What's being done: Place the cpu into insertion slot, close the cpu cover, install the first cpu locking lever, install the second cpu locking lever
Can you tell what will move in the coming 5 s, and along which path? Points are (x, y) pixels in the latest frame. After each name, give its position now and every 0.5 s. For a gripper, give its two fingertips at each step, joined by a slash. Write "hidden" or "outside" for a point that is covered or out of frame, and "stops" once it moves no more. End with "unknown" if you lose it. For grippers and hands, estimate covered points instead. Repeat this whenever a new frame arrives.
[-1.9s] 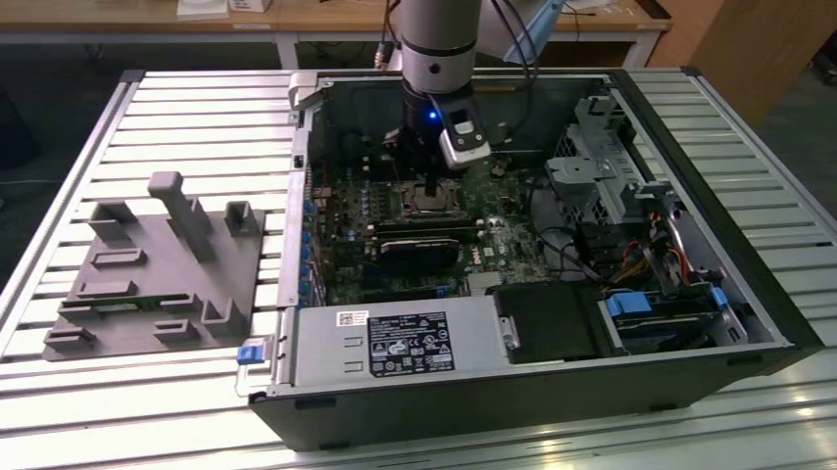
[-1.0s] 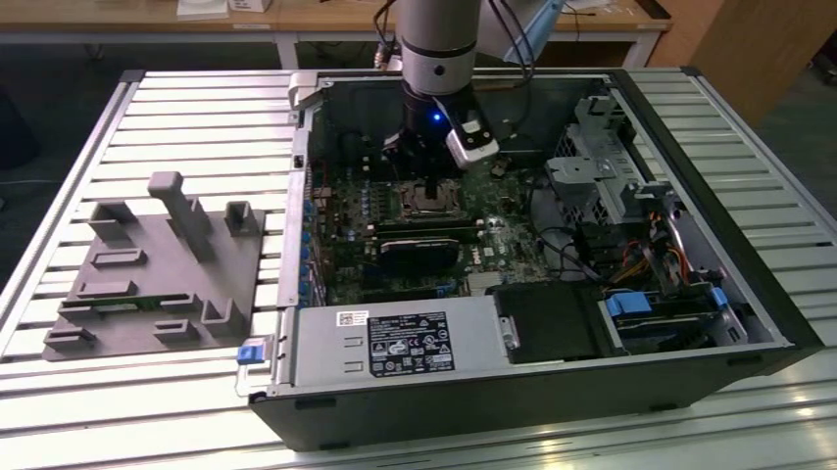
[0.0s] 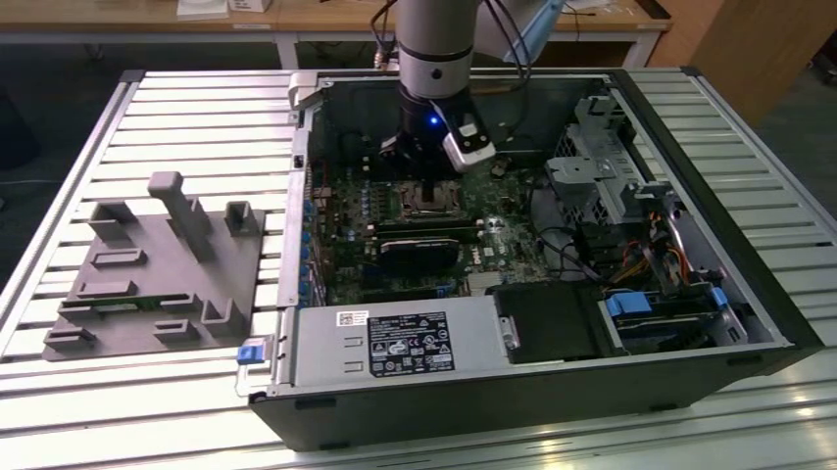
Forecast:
gripper: (429, 202)/(429, 202) (424, 203)/(423, 203) (418, 204)/(418, 204) (417, 205)/(416, 205) stops

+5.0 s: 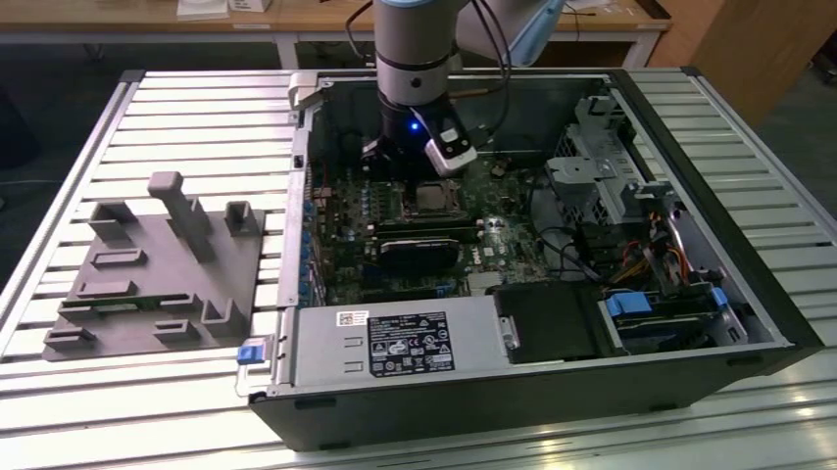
gripper: (412, 202)/(412, 202) (412, 198)/(412, 198) (413, 196)/(412, 196) (417, 195)/(416, 196) (427, 195)/(426, 195) (434, 195)/(433, 195) (434, 193)/(433, 193) (434, 188)/(434, 188) stops

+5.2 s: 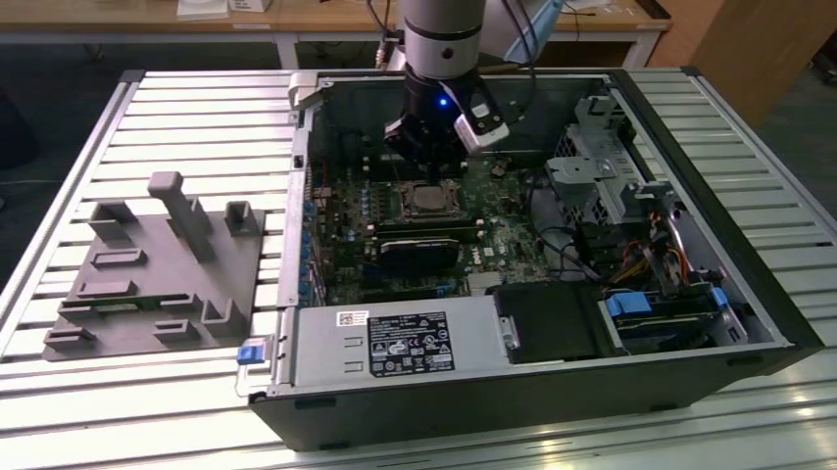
gripper: (433, 186)/(433, 186) (430, 186)/(430, 186) (425, 187)/(425, 187) (417, 187)/(417, 187) (408, 188)/(408, 188) (399, 188)/(399, 188) (392, 188)/(392, 188) (388, 181)/(388, 181) (384, 174)/(383, 174) (381, 170)/(381, 170) (381, 168)/(381, 168)

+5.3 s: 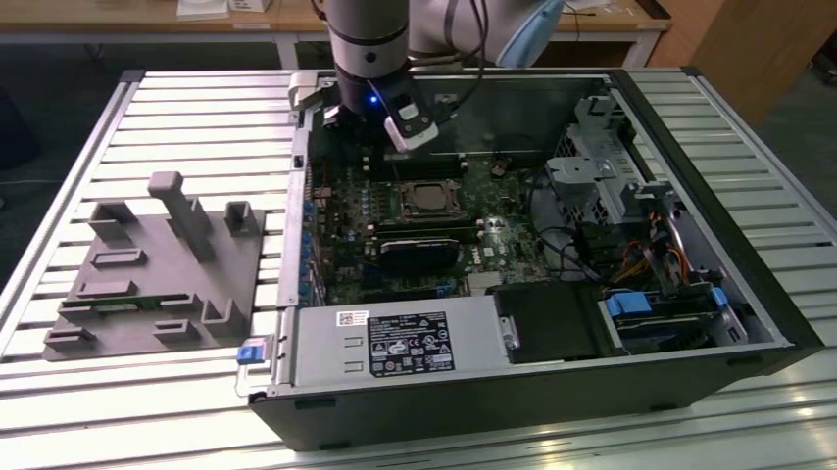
metal cpu locking lever: (395, 171) (395, 171) (395, 171) (395, 171) (398, 169) (410, 171) (421, 174) stops
gripper: (381, 165)/(381, 165) (381, 162)/(381, 162) (381, 161)/(381, 161) (382, 161)/(382, 161) (390, 160)/(390, 160) (405, 160)/(404, 160) (418, 159)/(417, 159) (424, 159)/(424, 159) (425, 159)/(424, 159) (427, 160)/(427, 160) (428, 165)/(427, 165)

